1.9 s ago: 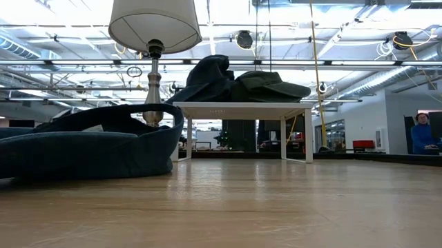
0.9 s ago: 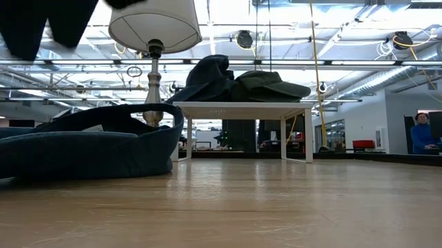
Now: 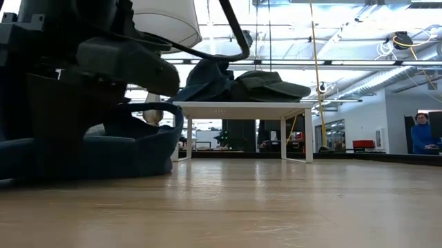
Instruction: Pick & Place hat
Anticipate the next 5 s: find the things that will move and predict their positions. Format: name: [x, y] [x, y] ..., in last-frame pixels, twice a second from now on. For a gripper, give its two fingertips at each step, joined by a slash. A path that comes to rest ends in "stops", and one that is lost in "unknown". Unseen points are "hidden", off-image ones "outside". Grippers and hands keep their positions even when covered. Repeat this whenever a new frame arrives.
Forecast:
robot's left gripper: [8, 136]/[31, 148] outside outside outside outside outside outside outside outside outside outside

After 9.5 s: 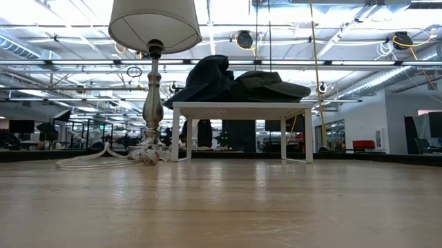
dark blue cap: hidden hidden hidden hidden hidden hidden hidden [208, 29] [204, 34] [202, 50] [203, 56]
robot's right gripper: outside outside outside outside outside outside outside outside outside [205, 15]/[205, 15] [211, 22]/[211, 22]

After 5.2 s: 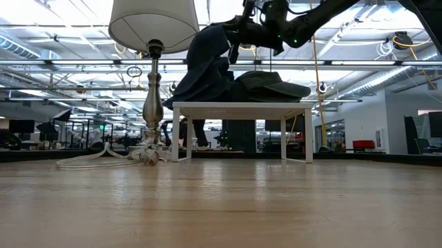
dark blue cap: [203, 58] [202, 61] [202, 70] [202, 73] [202, 72] [201, 73] [201, 76] stops
robot's right gripper: [212, 24]/[212, 24] [210, 35]/[210, 35] [214, 59]/[214, 59] [219, 66]/[219, 66] [221, 60]/[221, 62] [221, 35]/[223, 38] [207, 61]/[210, 65] [211, 77]/[213, 81] [214, 46]/[216, 52] [234, 34]/[234, 47] outside/[280, 6]

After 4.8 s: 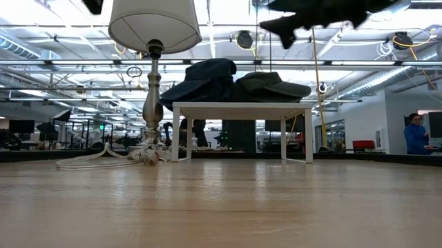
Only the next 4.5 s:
robot's left gripper: outside outside [99, 21]/outside [101, 34]/[86, 14] [101, 37]/[86, 18] [101, 46]/[86, 28] stops
robot's right gripper: [262, 7]/[255, 25] outside/[306, 19] [346, 17]/[329, 39] [355, 23]/[337, 44] [368, 31]/[348, 51] [369, 51]/[351, 70] [368, 47]/[350, 67] stops

